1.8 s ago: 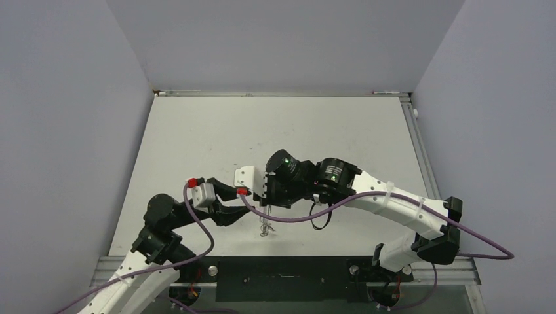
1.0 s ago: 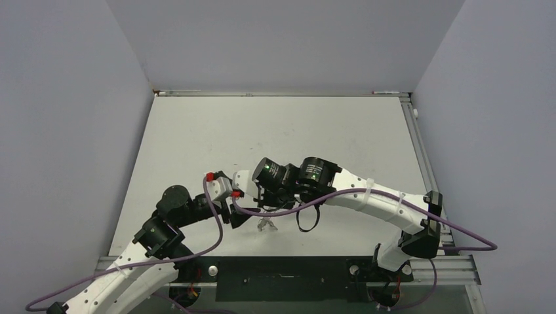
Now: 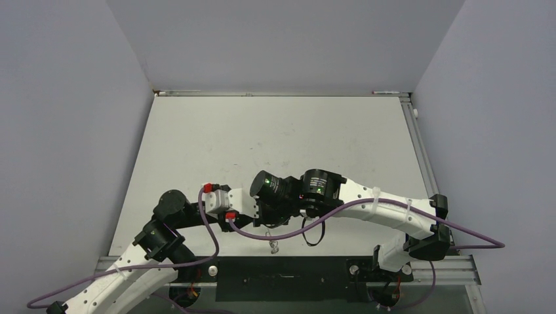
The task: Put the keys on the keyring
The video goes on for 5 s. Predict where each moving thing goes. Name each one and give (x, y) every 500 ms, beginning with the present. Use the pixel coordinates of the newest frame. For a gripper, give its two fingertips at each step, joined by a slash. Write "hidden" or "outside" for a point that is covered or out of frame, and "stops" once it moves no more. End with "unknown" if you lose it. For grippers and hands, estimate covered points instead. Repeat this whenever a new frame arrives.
large metal keyring plate with small rings: (268, 220) (270, 221) (268, 221) (264, 221) (258, 218) (257, 221) (263, 219) (263, 221) (256, 222) (242, 212) (241, 215)
key with black tag: (275, 248) (277, 248) (278, 247) (275, 245) (259, 241) (253, 249) (269, 243) (269, 248) (252, 250) (246, 239) (247, 247)
robot's left gripper: (260, 204)/(262, 216) (263, 206)/(264, 217) (260, 207)/(261, 217) (261, 204)/(263, 218) (256, 206)/(258, 220) (255, 207)/(256, 219) (257, 210)/(258, 218) (257, 210)/(257, 215) (256, 211)/(256, 213) (244, 201)/(245, 203) (240, 202)/(241, 204)
robot's right gripper: (267, 217)/(266, 214) (270, 218)/(270, 214) (267, 215)/(267, 211) (268, 215)/(268, 211) (264, 210)/(264, 206) (264, 214)/(264, 210) (262, 214)/(262, 210) (260, 216)/(260, 212) (258, 216)/(258, 213) (258, 215)/(258, 192) (256, 200)/(258, 180)

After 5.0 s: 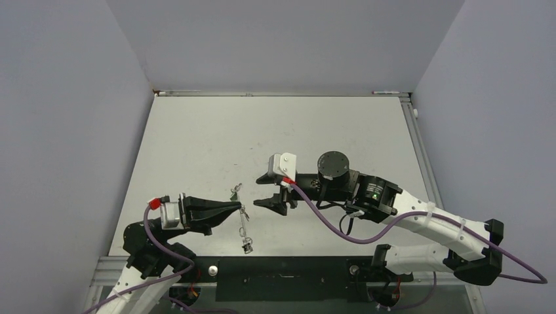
large metal keyring plate with small rings: (242, 215) (243, 218) (243, 218) (240, 217) (247, 207) (251, 200) (248, 201) (248, 201) (248, 198) (251, 203) (252, 201)
key with black tag: (248, 247) (249, 242) (250, 241) (238, 248) (246, 231) (249, 215) (243, 219) (239, 226) (233, 218) (245, 225) (237, 218)
key with green tag: (235, 193) (245, 191) (242, 192) (243, 194) hidden hidden hidden hidden hidden (278, 190) (276, 195)
robot's left gripper: (240, 202)/(241, 204) (240, 201)/(240, 203) (239, 201)/(240, 203) (238, 195)/(241, 205) (234, 179)/(247, 205) (247, 189)/(249, 194) stops
robot's right gripper: (253, 202)/(255, 182) (246, 216)/(245, 199) (241, 213)/(240, 205) (242, 208)/(242, 205) (250, 191)/(251, 188) (253, 188)/(253, 185) (256, 183)/(257, 181) (258, 185)/(260, 182) (259, 188)/(260, 186) stops

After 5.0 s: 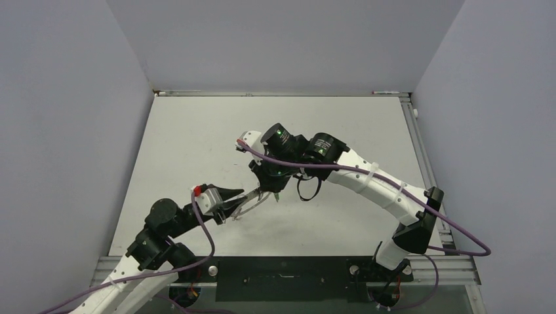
large metal keyring plate with small rings: (252, 201) (268, 199) (264, 211) (259, 221) (259, 217) (258, 220) (257, 219) (253, 212) (246, 210) (239, 219) (238, 213)
key with black tag: (236, 217) (291, 201) (279, 215) (245, 262) (252, 236) (251, 242) (256, 249) (256, 239) (251, 228) (242, 258) (245, 233)
key with green tag: (276, 196) hidden hidden hidden hidden hidden hidden (246, 190) (245, 185) (241, 190) (239, 187)
robot's left gripper: (244, 190)/(247, 196) (250, 195)/(254, 210) (254, 200)/(256, 210) (258, 203)/(259, 211) (259, 205)/(260, 211) (260, 207)/(261, 210) (258, 205)/(258, 207) (250, 201)/(250, 204) (242, 197)/(242, 199) (234, 198)/(235, 200) (233, 197)/(233, 200)
robot's right gripper: (263, 188)/(264, 186) (265, 195)/(267, 192) (262, 212)/(263, 209) (262, 213)/(263, 210) (262, 214)/(262, 210) (262, 213)/(263, 210) (258, 214)/(260, 204) (268, 202)/(272, 186) (253, 214)/(255, 198) (241, 213)/(242, 200) (237, 209)/(237, 198)

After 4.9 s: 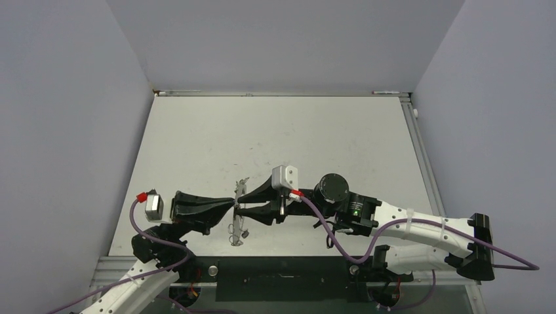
large metal keyring plate with small rings: (238, 213) (237, 213) (235, 215) (240, 208) (245, 200) (245, 200) (248, 198) (248, 198) (248, 199) (248, 199) (260, 207)
key with black tag: (245, 233) (244, 235) (238, 241) (242, 230) (247, 219) (246, 219) (245, 212) (243, 210) (241, 213) (238, 216) (266, 222)
robot's left gripper: (233, 198)/(233, 200) (232, 197)/(232, 200) (232, 197)/(232, 199) (226, 178)/(235, 207) (230, 175)/(245, 202) (243, 181)/(252, 199) (247, 190)/(249, 193) (246, 190)/(247, 193) (245, 192)/(247, 195) (243, 189)/(246, 195) (242, 190)/(248, 205)
robot's right gripper: (237, 210)/(237, 199) (234, 209)/(234, 201) (233, 205)/(233, 201) (239, 190)/(240, 186) (244, 181)/(246, 178) (245, 182)/(247, 179) (246, 182)/(247, 179) (245, 182)/(247, 179) (249, 184)/(250, 181) (251, 187)/(253, 184) (258, 194)/(259, 191)

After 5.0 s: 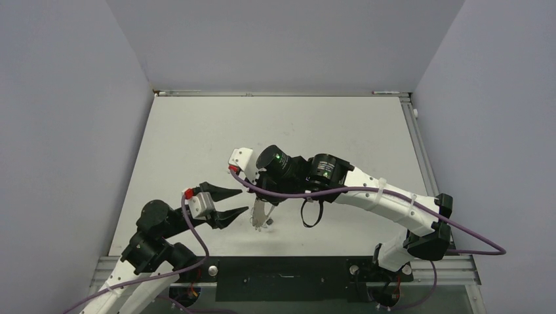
large metal keyring plate with small rings: (261, 208) (252, 214) (250, 219) (252, 218) (247, 217) (241, 217) (239, 214) (240, 215) (240, 214) (244, 204) (248, 195)
key with black tag: (268, 222) (245, 243) (242, 250) (245, 243) (245, 245) (246, 246) (247, 235) (246, 235) (246, 237) (245, 227) (244, 216)
robot's left gripper: (242, 191)/(248, 205) (247, 197)/(250, 206) (250, 201)/(251, 207) (252, 207)/(252, 209) (243, 204)/(243, 206) (237, 202)/(238, 204) (237, 202)/(237, 204) (237, 202)/(237, 204) (236, 202)/(237, 204) (226, 181)/(241, 208) (240, 185)/(250, 204)
robot's right gripper: (258, 195)/(259, 192) (254, 206)/(255, 203) (252, 213)/(253, 210) (253, 214)/(253, 211) (248, 210)/(252, 193) (250, 213)/(254, 195) (243, 219)/(247, 196) (238, 215)/(239, 203) (237, 209)/(238, 205) (244, 196)/(245, 192) (250, 184)/(252, 181)

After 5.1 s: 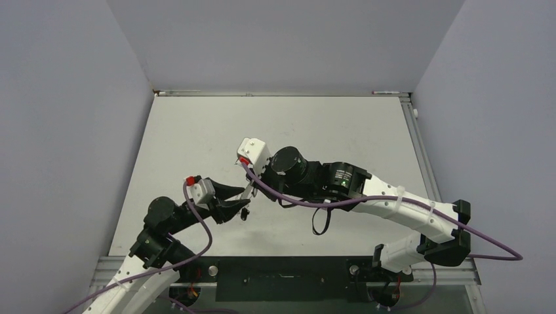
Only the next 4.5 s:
large metal keyring plate with small rings: (249, 193) (251, 196) (252, 198) (250, 201) (249, 202) (257, 209) (259, 211) (266, 211) (274, 208) (275, 209)
key with black tag: (244, 213) (246, 208) (243, 210) (245, 227) (239, 227) (241, 225) (243, 227) (251, 229) (278, 223) (275, 226)
key with green tag: hidden hidden hidden hidden hidden (286, 206) hidden hidden (295, 200) hidden
robot's left gripper: (245, 189)/(250, 198) (248, 192)/(249, 195) (248, 195)/(249, 197) (243, 198)/(245, 199) (240, 199)/(241, 201) (228, 186)/(242, 199) (225, 182)/(239, 189) (251, 185)/(258, 191) (266, 188)/(270, 195) (273, 193)/(276, 200)
robot's right gripper: (251, 184)/(253, 181) (252, 183)/(253, 180) (256, 185)/(258, 182) (257, 190)/(259, 188) (256, 192)/(258, 190) (264, 204)/(266, 202) (269, 200)/(271, 198) (278, 201)/(280, 199) stops

